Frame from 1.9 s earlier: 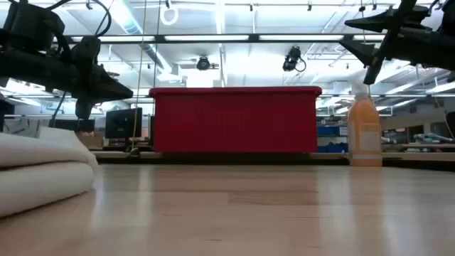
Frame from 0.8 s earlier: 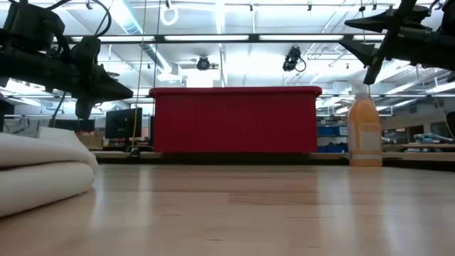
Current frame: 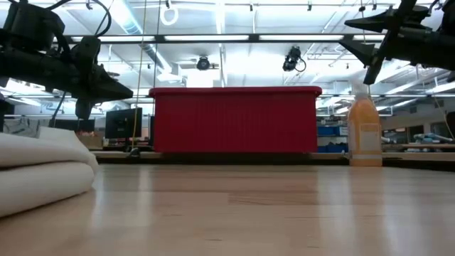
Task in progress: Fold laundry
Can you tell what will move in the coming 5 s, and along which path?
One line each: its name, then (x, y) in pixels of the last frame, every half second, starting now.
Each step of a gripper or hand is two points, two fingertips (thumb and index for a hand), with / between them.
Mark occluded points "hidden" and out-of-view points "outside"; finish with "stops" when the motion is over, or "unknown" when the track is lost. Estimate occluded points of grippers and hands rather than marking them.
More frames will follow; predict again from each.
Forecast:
human hand: outside outside outside outside outside outside outside outside outside (351, 41)/(311, 14) (347, 25)/(315, 8)
robot's left gripper: (133, 96)/(133, 94) (134, 73)/(135, 71) (136, 69)/(136, 67) (132, 47)/(131, 45) outside outside (173, 23)/(174, 21) (165, 47)/(172, 37) (160, 52)/(172, 39) (156, 55)/(168, 43) (156, 55)/(168, 43)
robot's right gripper: (344, 26)/(339, 43) (344, 26)/(339, 43) (344, 26)/(339, 43) (366, 15)/(360, 32) outside outside (235, 27)/(242, 33) (222, 66)/(234, 68) (219, 91)/(231, 90) (214, 103)/(226, 99) (208, 106)/(218, 101)

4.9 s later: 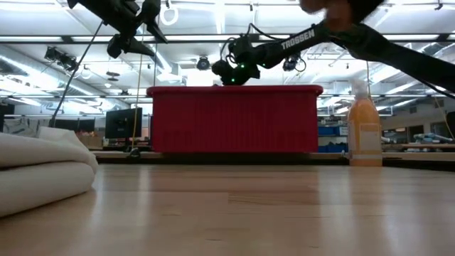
human hand: (340, 27)/(309, 9) (377, 18)/(340, 4) (346, 45)/(293, 6) (362, 41)/(306, 8) (377, 36)/(319, 10) (375, 40)/(316, 12) (373, 45)/(315, 16) (377, 49)/(320, 20) (381, 54)/(326, 24) (370, 27)/(340, 8) outside
robot's right gripper: (207, 100)/(217, 95) (208, 111)/(218, 106) (209, 106)/(219, 101) (209, 115)/(217, 110) (215, 111)/(223, 103) (215, 112)/(223, 106) (211, 111)/(219, 105) (217, 117)/(224, 112) (219, 116)/(224, 112) (224, 112)/(225, 111) (220, 89)/(221, 88)

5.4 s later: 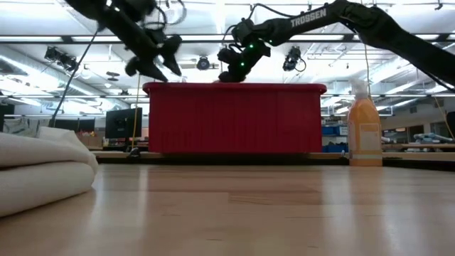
gray cloth: (220, 110) (216, 104) (217, 99) (216, 96) (214, 92) (213, 92) (212, 88) (211, 80) (215, 62) (227, 47) (230, 63)
robot's left gripper: (169, 82)/(183, 77) (193, 77)/(205, 79) (198, 77)/(208, 82) (195, 81)/(206, 86) (196, 83)/(199, 84) (200, 82)/(201, 82) (200, 69)/(200, 69) (202, 67)/(203, 67) (204, 47)/(204, 46) (214, 29)/(214, 28) (208, 38)/(208, 37)
robot's right gripper: (219, 89)/(220, 89) (218, 79)/(219, 79) (220, 74)/(221, 73) (216, 72)/(217, 72) (214, 67)/(216, 66) (216, 74)/(222, 74) (220, 83)/(228, 82) (218, 77)/(221, 78) (229, 55)/(229, 56) (245, 33)/(245, 35) (260, 31)/(259, 35)

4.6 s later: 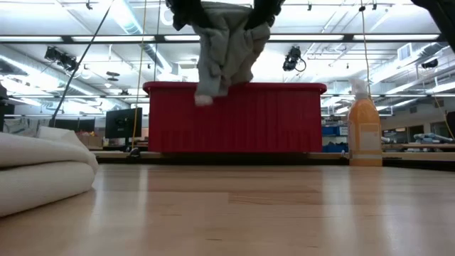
gray cloth: (230, 49) (230, 67) (236, 94) (239, 106) (241, 116) (246, 128) (258, 149) (266, 156) stops
robot's left gripper: (212, 32)/(213, 32) (204, 45)/(204, 44) (204, 72)/(204, 71) (211, 90)/(211, 90) (214, 94)/(215, 94) (207, 99)/(208, 98) (199, 86)/(198, 64) (231, 94)/(241, 74) (240, 88)/(249, 68) (248, 50)/(256, 33) (237, 47)/(242, 29)
robot's right gripper: (247, 32)/(247, 34) (260, 34)/(259, 37) (272, 58)/(272, 60) (270, 82)/(270, 83) (281, 99)/(281, 101) (278, 97)/(276, 98) (319, 93)/(307, 102) (299, 82)/(300, 96) (295, 86)/(300, 102) (265, 43)/(269, 59) (255, 30)/(261, 51)

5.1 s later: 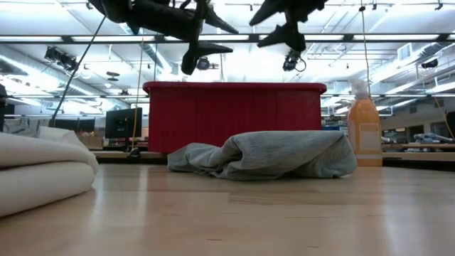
red plastic bin: (235, 117) (235, 117) (235, 117) (235, 117) (235, 117) (222, 117) stops
robot's left gripper: (234, 49)/(238, 32) (222, 39)/(224, 24) (207, 49)/(212, 39) (198, 79)/(205, 71) (195, 102)/(204, 92) (173, 118)/(191, 109) (192, 114)/(209, 105) (201, 79)/(214, 80) (194, 103)/(200, 111) (195, 112)/(198, 122) (192, 104)/(197, 116)
robot's right gripper: (251, 25)/(258, 45) (254, 22)/(261, 36) (257, 38)/(262, 50) (243, 66)/(249, 73) (236, 80)/(243, 87) (236, 86)/(243, 92) (235, 102)/(243, 107) (236, 103)/(244, 109) (234, 100)/(241, 107) (232, 97)/(240, 105) (232, 97)/(239, 105)

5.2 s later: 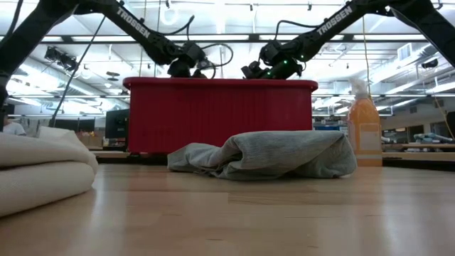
black cloth: hidden hidden hidden hidden hidden (215, 109) (216, 101) (220, 91) (224, 81) (235, 60) (244, 59)
robot's left gripper: (187, 102)/(193, 113) (189, 105)/(194, 113) (190, 118)/(194, 126) (189, 111)/(190, 112) (194, 97)/(195, 97) (204, 90)/(205, 90) (211, 74)/(212, 74) (217, 65)/(218, 64) (216, 58)/(217, 57) (221, 34)/(221, 33) (227, 37)/(227, 36)
robot's right gripper: (233, 100)/(240, 108) (234, 101)/(241, 109) (232, 99)/(239, 108) (230, 98)/(236, 107) (232, 86)/(236, 91) (225, 87)/(231, 84) (228, 86)/(234, 83) (227, 83)/(234, 80) (236, 69)/(237, 68) (253, 48)/(253, 48) (275, 48)/(274, 49)

